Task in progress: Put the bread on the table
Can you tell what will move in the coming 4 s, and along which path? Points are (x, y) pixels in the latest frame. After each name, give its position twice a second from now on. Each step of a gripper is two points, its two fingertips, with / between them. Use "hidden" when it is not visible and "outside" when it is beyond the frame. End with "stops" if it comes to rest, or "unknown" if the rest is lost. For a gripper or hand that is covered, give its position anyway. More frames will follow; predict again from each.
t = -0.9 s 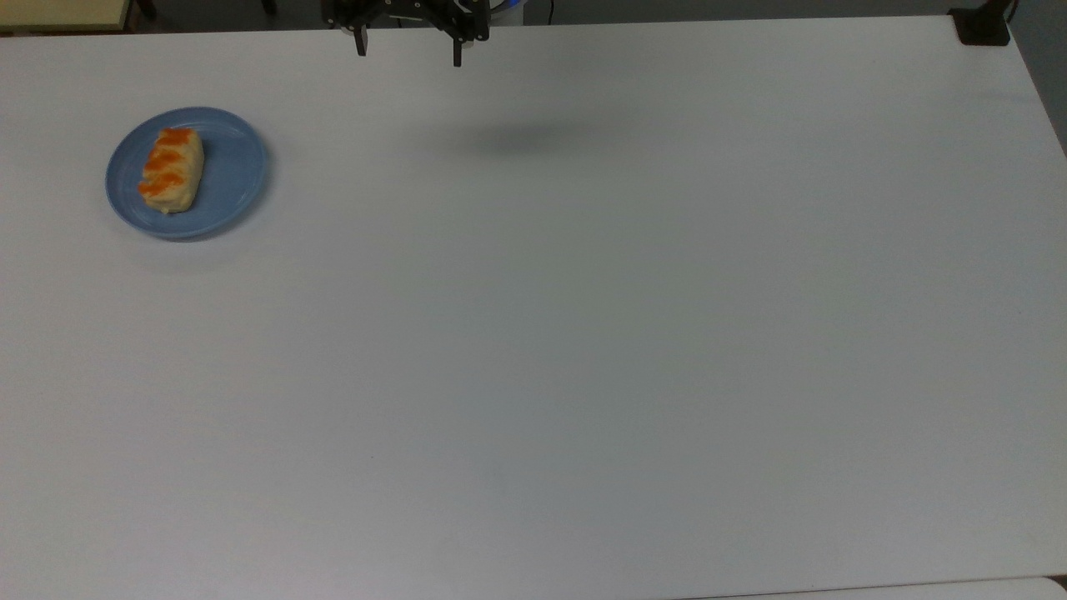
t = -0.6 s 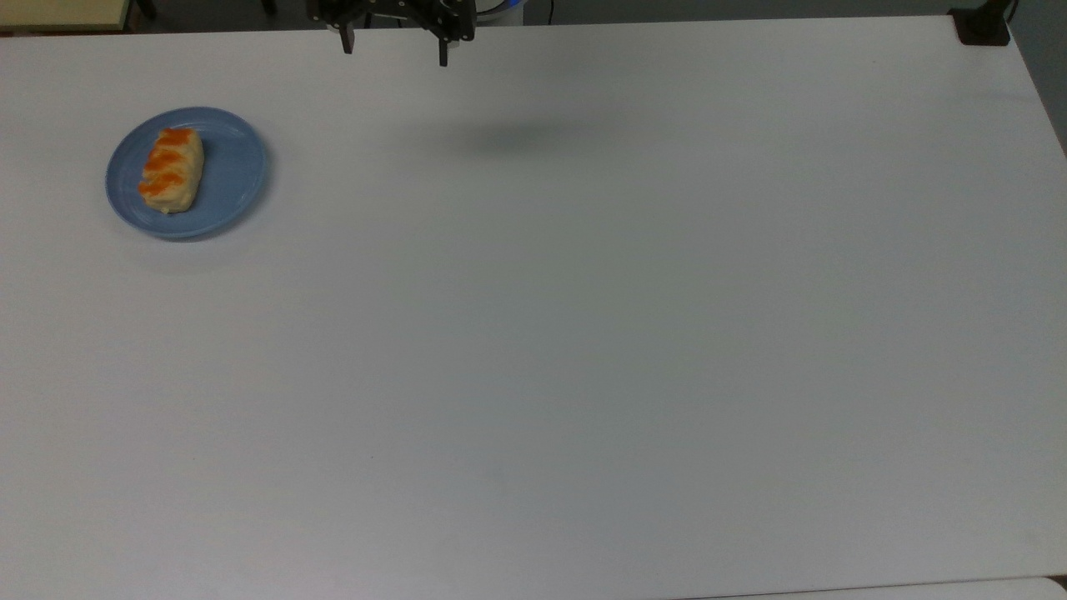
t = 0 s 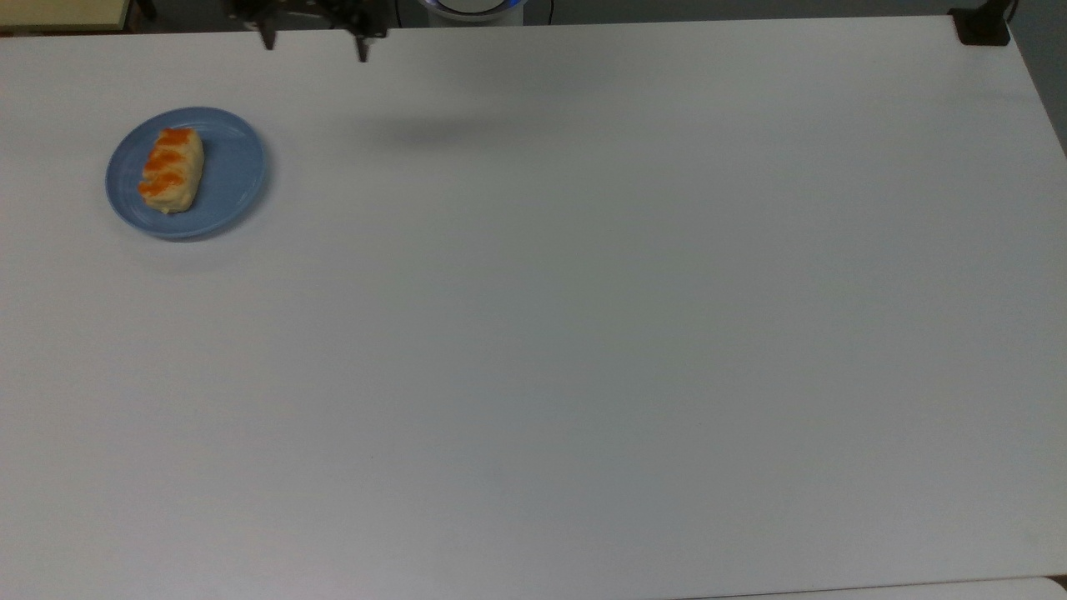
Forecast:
golden bread roll: (172, 170) (172, 170) (172, 171) (175, 175) (184, 163) (300, 197) (437, 313) stops
black robot gripper: (270, 48)/(363, 62) (133, 107)/(215, 121) (120, 153)/(194, 166) (144, 172)/(199, 183) (157, 159)/(213, 169) (271, 202)/(330, 201) (411, 259)/(472, 246) (430, 283)/(505, 268) (362, 158)/(458, 157)

